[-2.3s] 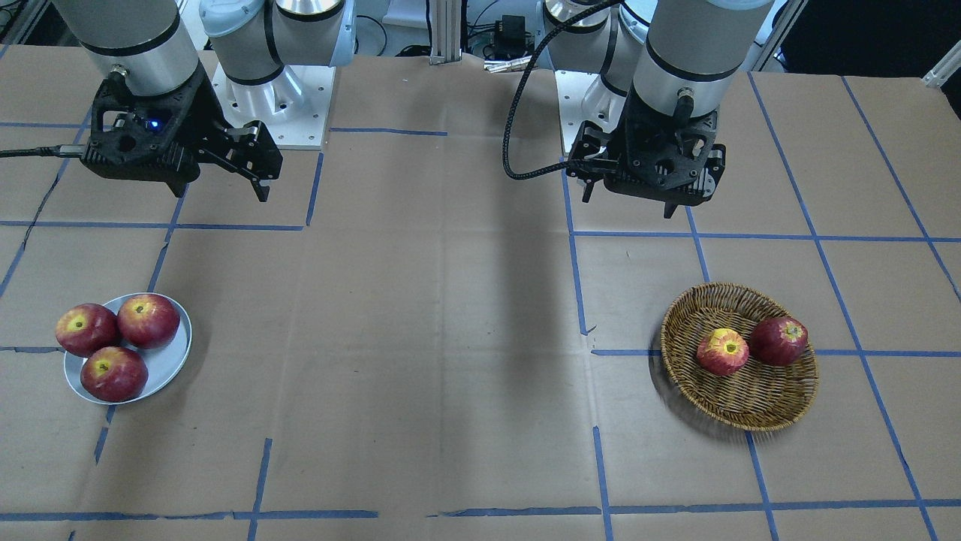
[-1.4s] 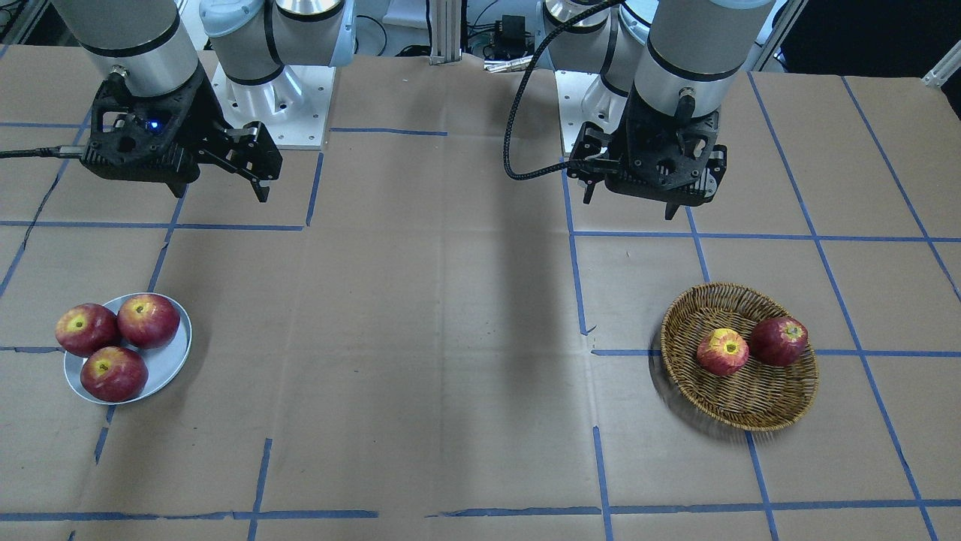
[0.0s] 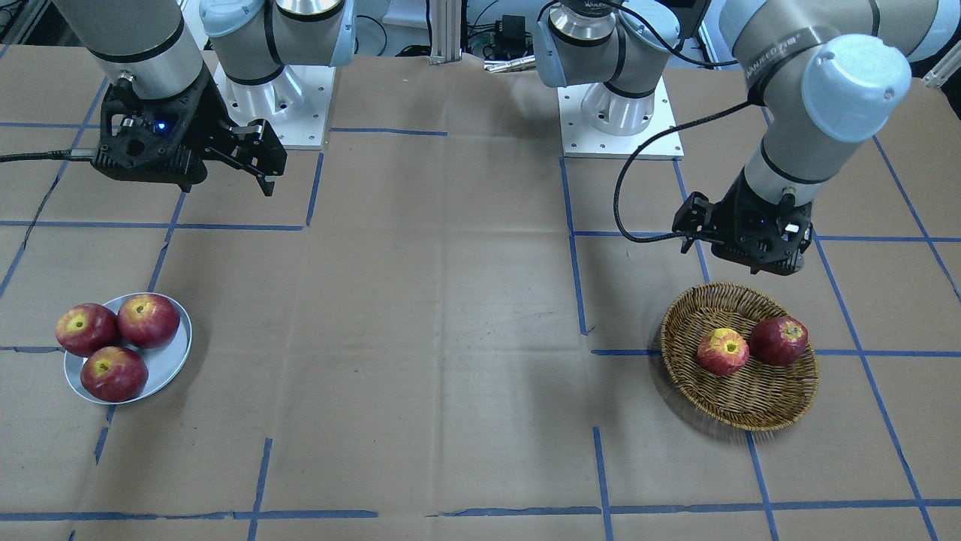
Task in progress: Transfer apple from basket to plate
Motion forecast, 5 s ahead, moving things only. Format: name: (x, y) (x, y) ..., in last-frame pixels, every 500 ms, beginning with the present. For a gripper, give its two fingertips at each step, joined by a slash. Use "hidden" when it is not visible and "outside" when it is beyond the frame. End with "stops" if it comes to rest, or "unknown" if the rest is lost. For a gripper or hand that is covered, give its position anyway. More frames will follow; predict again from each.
red-yellow apple: (722, 352) (722, 352) (722, 352) (722, 352) (721, 352) (708, 352) (618, 357) (528, 363) (456, 366) (450, 365) (446, 363)
robot's left gripper: (748, 268)/(685, 250) (760, 331)/(704, 309) (761, 361)/(707, 336) (748, 365)/(697, 339) (736, 363)/(694, 342) (726, 364)/(695, 349) (641, 354)/(606, 342) (523, 360)/(489, 350) (472, 370)/(441, 360) (465, 371)/(435, 361) (462, 370)/(432, 360)

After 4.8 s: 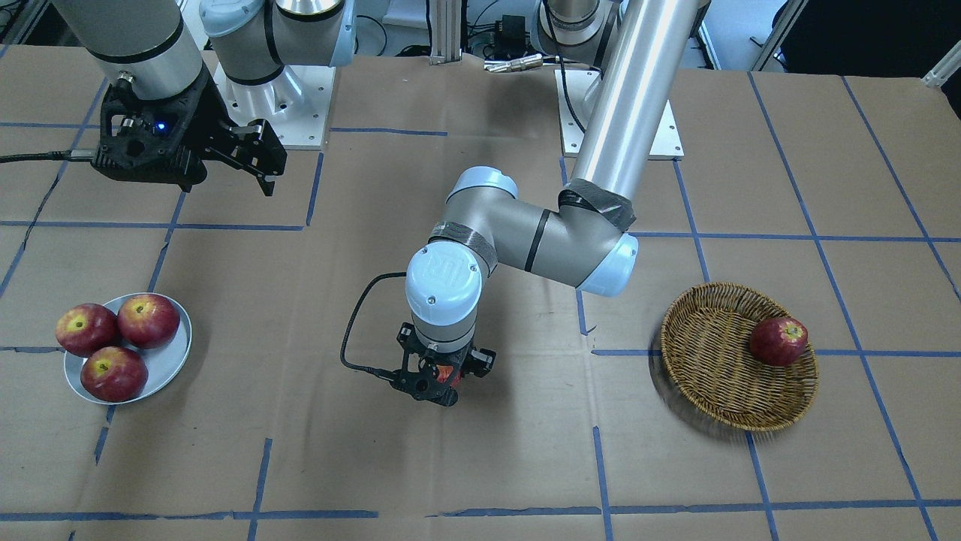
robot's left gripper: (463, 371)/(433, 360) (462, 369)/(432, 359) (469, 368)/(426, 354) (491, 356)/(434, 338) (613, 282)/(545, 265) (684, 173)/(612, 158) (688, 164)/(615, 148) (685, 183)/(612, 167) stops
robot's right gripper: (268, 189)/(194, 186) (268, 190)/(194, 186) (268, 190)/(194, 186) (268, 190)/(194, 186) (268, 190)/(194, 186) (272, 197)/(197, 194) (352, 229)/(279, 228) (441, 272)/(372, 271) (469, 305)/(406, 305) (474, 335)/(415, 336) (475, 355)/(419, 356)

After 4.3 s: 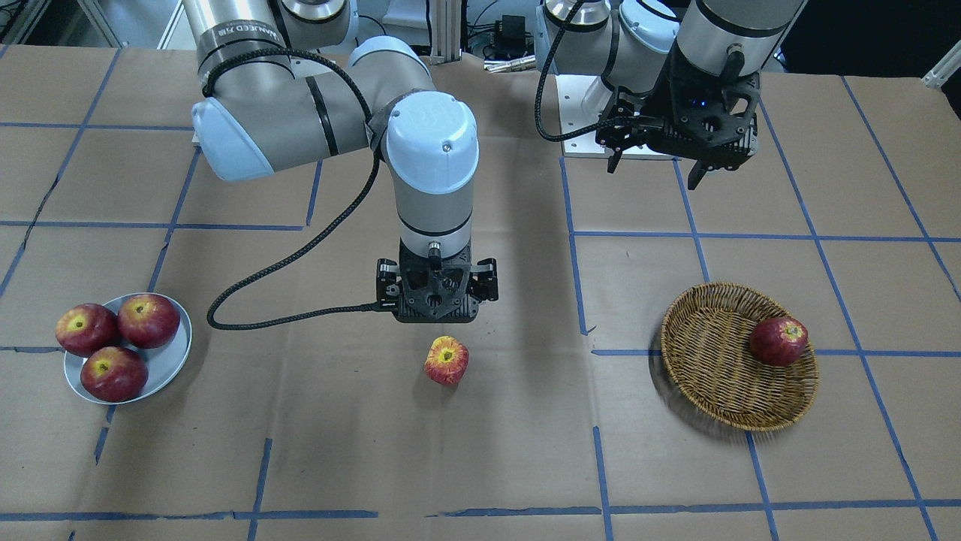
red-yellow apple: (446, 361) (446, 361) (446, 361) (443, 361) (435, 363) (349, 341) (236, 315) (156, 314) (76, 313) (79, 320) (88, 326)
robot's right gripper: (473, 323)/(412, 324) (476, 352)/(419, 353) (473, 357)/(419, 358) (463, 363)/(426, 364) (457, 367)/(423, 368) (390, 335)/(350, 337) (225, 301)/(182, 302) (119, 293)/(75, 294) (103, 313)/(63, 317) (120, 328)/(82, 332) (119, 328)/(77, 332)

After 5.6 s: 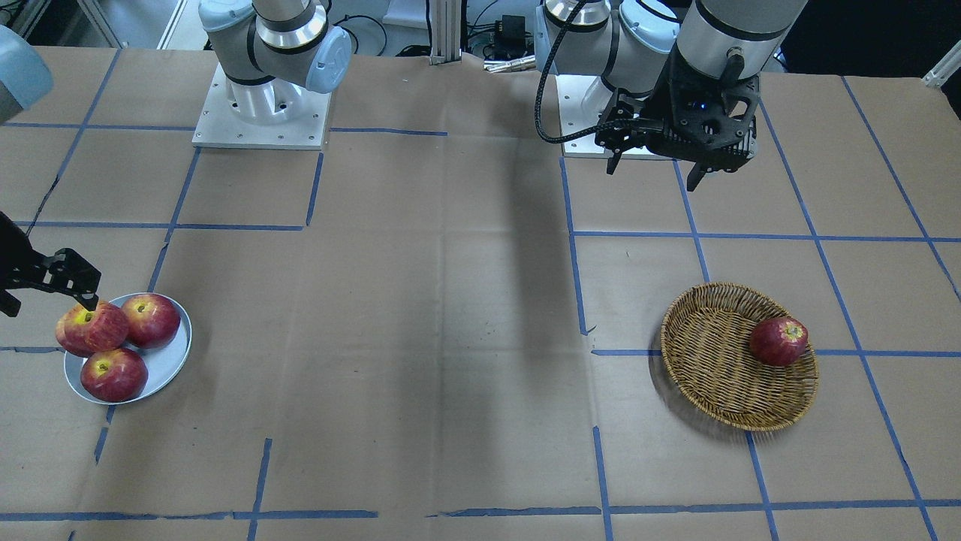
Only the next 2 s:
robot's right gripper: (96, 308)/(24, 313) (119, 247)/(41, 256) (229, 190)/(149, 195) (277, 173)/(201, 177) (277, 177)/(202, 181)

